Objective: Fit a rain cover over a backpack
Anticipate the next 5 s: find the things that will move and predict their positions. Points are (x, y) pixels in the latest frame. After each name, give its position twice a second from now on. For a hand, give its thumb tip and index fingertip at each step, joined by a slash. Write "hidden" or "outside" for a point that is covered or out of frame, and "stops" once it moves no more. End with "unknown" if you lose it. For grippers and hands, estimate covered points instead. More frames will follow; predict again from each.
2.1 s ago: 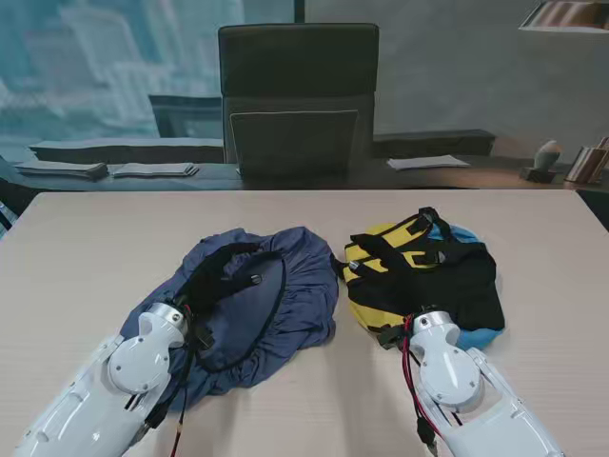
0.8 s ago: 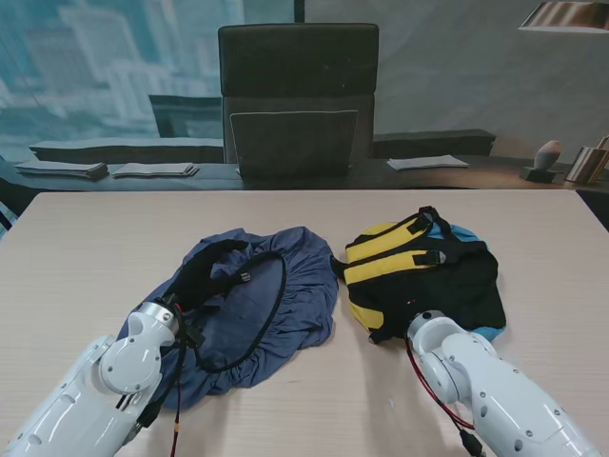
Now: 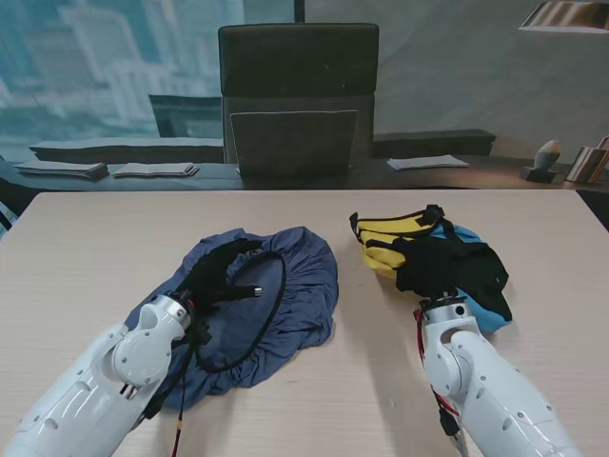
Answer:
yellow and blue backpack: (432, 266) (398, 249) (368, 249) (356, 252) (353, 255) (354, 254) (349, 253) (344, 238) (342, 220) (324, 216) (290, 219)
left hand: (260, 291)/(261, 244) (300, 266)/(300, 200) (312, 252)/(306, 184) (309, 243)/(306, 175) (316, 235)/(321, 189) (313, 228)/(319, 189) (307, 228)/(316, 189) (288, 230)/(296, 189) (250, 257)/(253, 209) (218, 299)/(223, 257) (209, 307)/(216, 281)
right hand: (399, 283)/(369, 244) (391, 244)/(377, 210) (370, 239)/(367, 207) (368, 240)/(364, 208) (366, 253)/(367, 211) (381, 289)/(393, 220) (370, 287)/(388, 235) (381, 250)/(397, 218) (395, 222)/(414, 190) (377, 219)/(403, 185) (341, 224)/(372, 190)

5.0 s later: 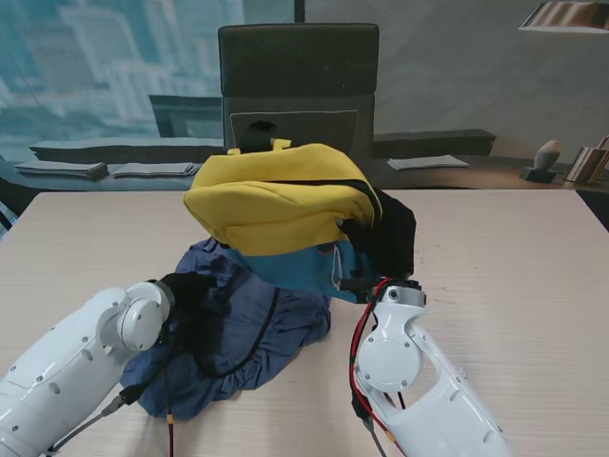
yellow and blue backpack: (290, 219) (291, 209) (310, 234) (311, 238) (310, 239) (311, 239) (309, 241) (290, 257) (289, 290) (299, 272) (293, 281)
navy rain cover: (226, 321) (258, 335) (261, 332) (254, 332) (254, 332) (253, 332) (251, 332) (245, 326) (250, 311) (257, 305) (255, 298)
left hand: (209, 307)/(216, 281) (238, 300)/(245, 270) (243, 293)/(242, 257) (238, 296)/(242, 261) (239, 278)/(256, 251) (253, 297)/(266, 282) (242, 318)/(254, 297) (224, 337)/(235, 307) (200, 315)/(216, 288) (204, 317)/(220, 290) (222, 293)/(227, 251)
right hand: (341, 224)/(372, 190) (341, 216)/(377, 186) (356, 237)/(384, 208) (354, 245)/(379, 215) (354, 246)/(379, 216) (354, 246)/(379, 218) (352, 248)/(378, 219) (342, 263)/(358, 229) (336, 282)/(337, 249) (335, 267)/(344, 233) (308, 294)/(299, 256)

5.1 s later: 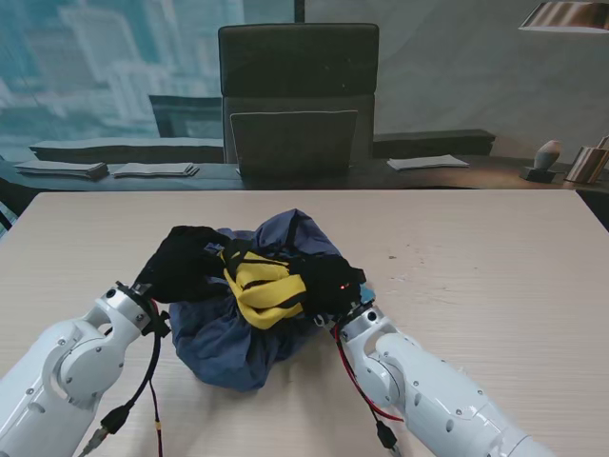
yellow and blue backpack: (292, 283) (299, 287) (300, 292) (300, 300) (284, 304) (263, 302) (255, 303) (255, 303) (253, 299) (246, 287) (242, 277)
navy rain cover: (254, 297) (259, 295) (266, 297) (272, 297) (262, 289) (245, 278) (240, 275) (240, 275) (237, 273) (231, 268) (228, 267)
left hand: (226, 288)/(228, 243) (242, 298)/(249, 251) (253, 307)/(266, 255) (251, 337)/(271, 280) (224, 348)/(245, 302) (192, 329)/(209, 293) (211, 348)/(229, 286) (268, 371)/(284, 304) (257, 356)/(277, 298) (243, 323)/(259, 283) (231, 310)/(248, 268)
right hand: (303, 300)/(290, 261) (308, 306)/(292, 262) (305, 312)/(293, 272) (301, 318)/(294, 279) (304, 320)/(293, 277) (315, 317)/(300, 268) (335, 307)/(334, 268) (341, 291)/(344, 259) (345, 284)/(347, 258) (345, 282)/(342, 260) (334, 287)/(330, 261)

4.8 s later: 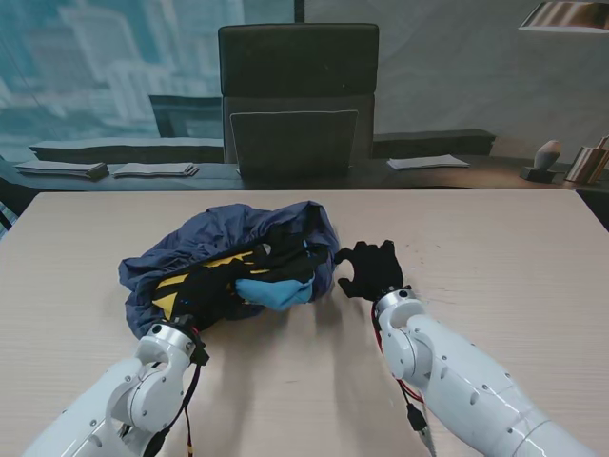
yellow and blue backpack: (243, 278) (240, 275) (240, 274) (262, 275) (281, 281) (279, 279) (272, 269) (270, 268) (273, 270) (288, 285) (285, 292)
navy rain cover: (228, 267) (228, 267) (229, 267) (265, 273) (291, 284) (287, 282) (280, 276) (277, 275) (280, 277) (295, 283) (294, 282)
left hand: (232, 310)/(249, 270) (230, 308)/(245, 265) (229, 307)/(244, 263) (236, 283)/(245, 251) (244, 283)/(251, 252) (249, 280)/(249, 251) (250, 273)/(247, 246) (250, 273)/(246, 244) (254, 276)/(252, 246) (276, 296)/(280, 261) (290, 333)/(302, 281)
right hand: (340, 281)/(336, 258) (324, 298)/(321, 266) (318, 297)/(317, 266) (328, 318)/(336, 292) (329, 348)/(335, 326) (348, 327)/(343, 296) (339, 314)/(337, 285) (325, 309)/(322, 286) (324, 313)/(325, 289) (334, 331)/(339, 305) (334, 332)/(340, 305)

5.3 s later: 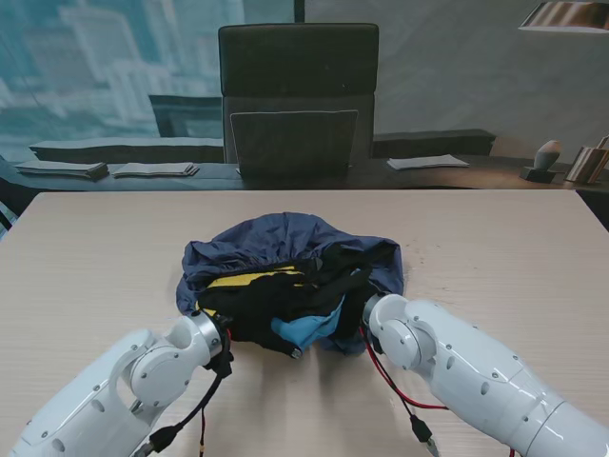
yellow and blue backpack: (284, 296) (282, 282) (277, 270) (266, 270) (259, 269) (259, 271) (264, 275) (279, 281) (285, 286) (281, 290) (278, 291)
navy rain cover: (293, 282) (294, 272) (287, 269) (273, 280) (265, 280) (264, 281) (268, 284) (281, 285) (288, 282) (284, 281) (281, 279)
left hand: (298, 354)/(315, 292) (284, 313)/(305, 279) (278, 290)/(296, 258) (265, 279)/(270, 248) (265, 279)/(266, 248) (267, 280)/(266, 249) (269, 282)/(272, 253) (277, 285)/(287, 258) (285, 293)/(301, 264) (286, 301)/(308, 272) (287, 308)/(309, 280)
right hand: (334, 333)/(341, 305) (330, 332)/(336, 308) (338, 331)/(338, 305) (334, 304)/(330, 276) (325, 301)/(319, 273) (318, 305)/(314, 277) (317, 309)/(315, 283) (325, 311)/(323, 287) (335, 325)/(328, 297) (344, 342)/(329, 308) (346, 329)/(332, 298)

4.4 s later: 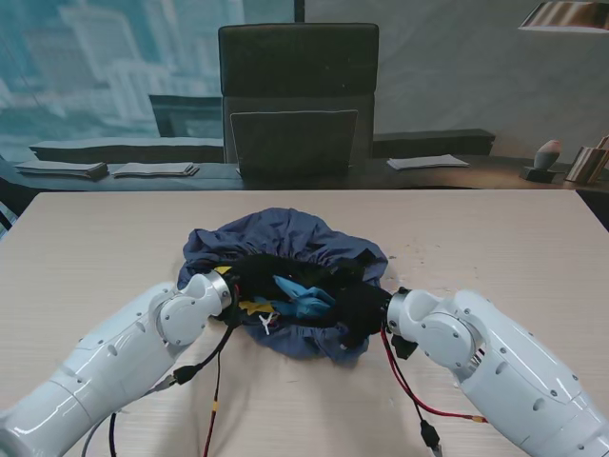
yellow and blue backpack: (282, 290) (279, 291) (275, 289) (271, 286) (270, 287) (270, 294) (271, 302) (272, 307) (278, 313) (285, 314) (287, 310)
navy rain cover: (285, 281) (282, 280) (277, 277) (273, 274) (275, 276) (280, 284) (279, 290) (281, 294) (288, 298) (296, 299) (300, 297)
left hand: (286, 300)/(308, 271) (287, 307)/(309, 279) (285, 310)/(308, 282) (277, 304)/(300, 278) (267, 308)/(290, 272) (248, 317)/(267, 272) (212, 311)/(224, 273) (202, 315)/(208, 277) (208, 320)/(214, 284) (216, 317)/(222, 287) (225, 320)/(228, 290)
right hand: (344, 344)/(328, 309) (346, 331)/(332, 300) (337, 319)/(322, 286) (317, 309)/(300, 273) (317, 302)/(294, 269) (329, 299)/(302, 271) (332, 305)/(309, 278) (328, 312)/(308, 280) (301, 331)/(289, 283) (268, 340)/(267, 287) (277, 340)/(275, 294)

